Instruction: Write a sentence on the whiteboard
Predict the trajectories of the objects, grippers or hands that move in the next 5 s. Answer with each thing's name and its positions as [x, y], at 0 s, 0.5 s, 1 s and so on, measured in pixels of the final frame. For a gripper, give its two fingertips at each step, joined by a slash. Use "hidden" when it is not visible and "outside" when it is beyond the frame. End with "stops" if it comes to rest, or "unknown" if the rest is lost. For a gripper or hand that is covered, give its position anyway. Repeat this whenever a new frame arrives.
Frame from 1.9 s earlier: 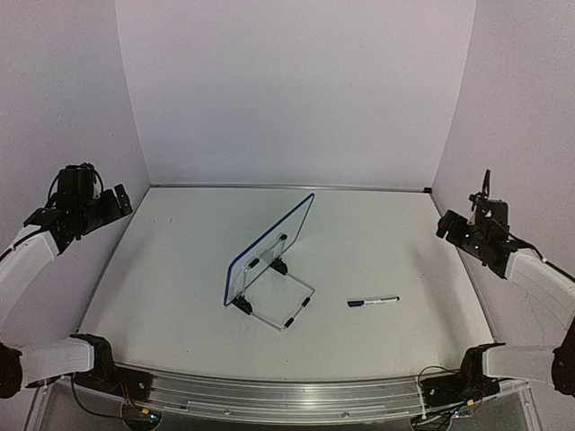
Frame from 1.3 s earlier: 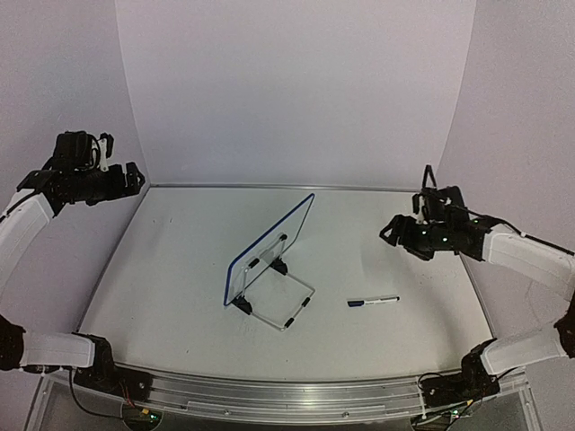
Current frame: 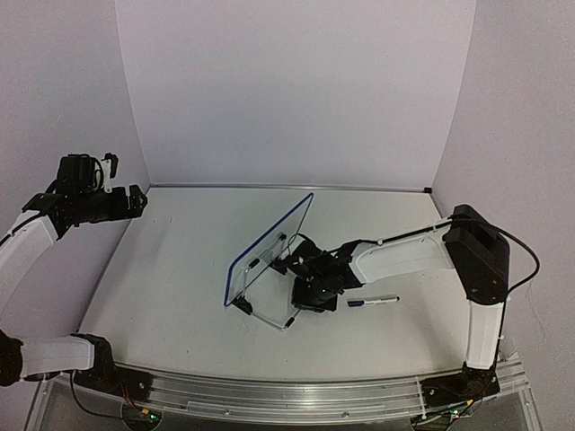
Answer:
blue-framed whiteboard with stand: [270, 250] [273, 251] [277, 251] [280, 252] [280, 252] [280, 252] [280, 252] [280, 252] [280, 252] [281, 248] [270, 238]
left gripper: [147, 201]/[145, 199] [150, 204]/[147, 202] [153, 207]/[150, 205] [155, 209]/[153, 207] [188, 229]/[187, 226] [239, 263]/[237, 260] [257, 271]/[255, 265] [255, 273]/[252, 268] [254, 273]/[252, 269] [256, 274]/[254, 270] [253, 276]/[249, 273]
right gripper: [277, 269]/[282, 262] [288, 264]/[292, 258] [299, 259]/[302, 254] [310, 254]/[313, 250] [315, 239]/[317, 236] [346, 228]/[348, 225] [361, 227]/[363, 224] [362, 227]/[364, 224] [363, 227]/[364, 224] [366, 224]/[368, 222] [371, 230]/[372, 228]

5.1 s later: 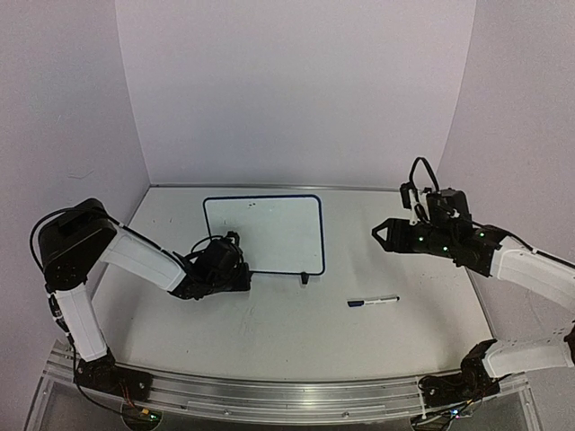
blue-framed whiteboard with stand: [265, 234] [266, 235] [266, 244] [266, 244] [266, 244] [266, 244] [266, 244] [274, 244] [280, 244] stops
left gripper: [252, 277]/[246, 275] [255, 280]/[248, 278] [258, 285]/[245, 283] [254, 275]/[248, 272] [247, 263]/[243, 259] [235, 250]/[233, 246] [235, 242]/[233, 239] [244, 241]/[243, 238] [244, 237]/[243, 234] [223, 224]/[222, 221] [206, 213]/[205, 211]
right gripper: [372, 233]/[374, 231] [374, 239]/[375, 236] [374, 241]/[376, 238] [375, 241]/[377, 238] [377, 239]/[380, 236] [380, 236]/[383, 233] [383, 235]/[385, 232] [383, 236]/[386, 232] [383, 242]/[386, 239] [379, 263]/[383, 259] [377, 279]/[380, 274]

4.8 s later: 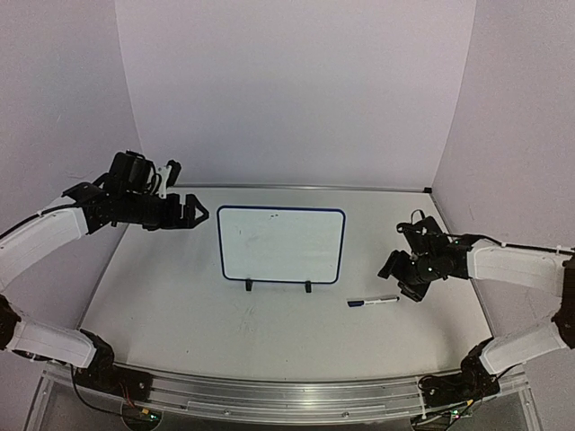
white marker: [376, 301] [374, 300] [373, 299] [372, 298] [373, 293] [361, 264] [343, 234] [331, 218] [319, 207] [297, 213] [301, 238]
dark blue marker cap: [356, 304] [355, 303] [354, 303] [354, 303] [359, 304] [351, 280] [332, 252] [318, 239] [305, 229] [277, 235] [271, 254]
left gripper: [209, 215]/[208, 213] [200, 210]/[199, 207] [191, 204]/[189, 201] [184, 200]/[182, 196] [192, 205]/[190, 201] [227, 213]/[225, 208] [266, 222]/[264, 216] [290, 230]/[288, 224] [310, 237]/[308, 233] [280, 242]/[279, 237] [272, 263]/[272, 257]
right gripper: [377, 276]/[382, 272] [377, 284]/[377, 278] [376, 291]/[373, 283] [376, 297]/[369, 288] [376, 290]/[370, 283] [365, 256]/[361, 250] [348, 223]/[347, 218] [334, 208]/[336, 203] [322, 196]/[329, 191] [330, 189]/[334, 184] [314, 220]/[320, 216]

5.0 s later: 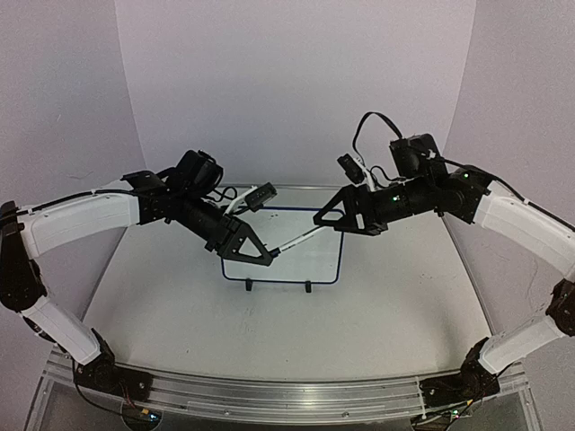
white marker: [301, 239] [307, 257] [309, 260] [311, 261] [312, 263] [312, 262] [317, 258] [340, 242] [359, 237] [378, 217] [384, 213]
dark blue marker cap: [271, 254] [274, 268] [275, 271] [276, 271] [277, 272] [278, 272] [276, 273] [266, 278] [243, 288] [245, 297] [257, 327]
left gripper: [271, 263]/[272, 258] [271, 277]/[273, 272] [273, 280]/[275, 274] [275, 280]/[276, 275] [276, 281]/[277, 276] [275, 282]/[277, 276] [273, 283]/[275, 277] [263, 287]/[265, 282] [241, 296]/[242, 291] [247, 303]/[246, 298] [253, 309]/[249, 302]
right gripper: [314, 221]/[320, 216] [303, 246]/[310, 244] [300, 252]/[308, 252] [298, 256]/[306, 257] [297, 259]/[303, 262] [299, 263]/[303, 267] [307, 259]/[310, 264] [341, 240]/[344, 246] [357, 237]/[360, 240] [373, 217]/[375, 215] [377, 214]/[379, 210]

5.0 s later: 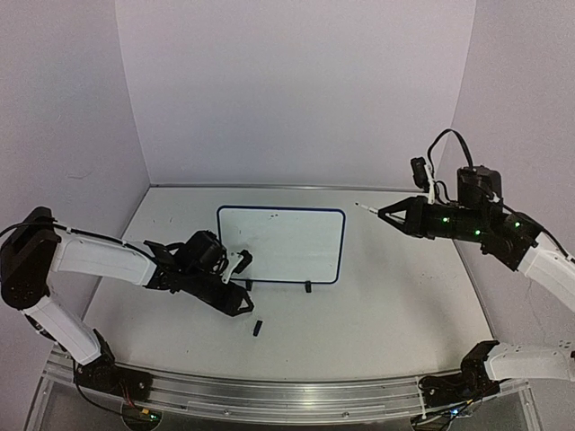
white marker: [384, 213] [384, 215] [367, 232] [353, 240] [345, 241] [330, 245] [299, 246] [271, 244] [255, 243] [250, 239] [246, 237]
left gripper: [253, 309]/[249, 302] [234, 270]/[231, 266] [219, 234]/[218, 229] [219, 217]/[217, 212] [224, 218]/[221, 213] [221, 226]/[220, 222] [221, 233]/[219, 229] [223, 236]/[221, 232] [226, 239]/[224, 234] stops
right gripper: [377, 214]/[379, 210] [378, 215]/[380, 211] [361, 233]/[363, 228] [346, 241]/[348, 236] [338, 242]/[340, 237] [323, 246]/[325, 242] [292, 247]/[294, 243] [264, 245]/[266, 241] [249, 244]/[251, 239] [244, 240]/[247, 236] [240, 238]/[244, 234]

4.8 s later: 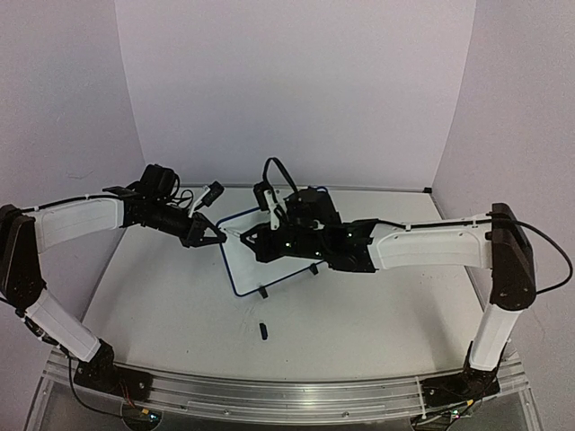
white marker: [245, 237] [249, 236] [252, 235] [254, 236] [251, 237] [250, 238] [254, 248] [260, 257] [261, 251] [261, 244] [258, 248]
right gripper: [239, 238]/[243, 234] [243, 237]/[246, 234] [246, 236]/[250, 233] [248, 236]/[251, 233] [245, 238]/[248, 234] [244, 238]/[247, 235] [248, 248]/[252, 244] [255, 258]/[258, 254] [256, 252]/[259, 248] [255, 245]/[258, 241] [252, 249]/[256, 245]

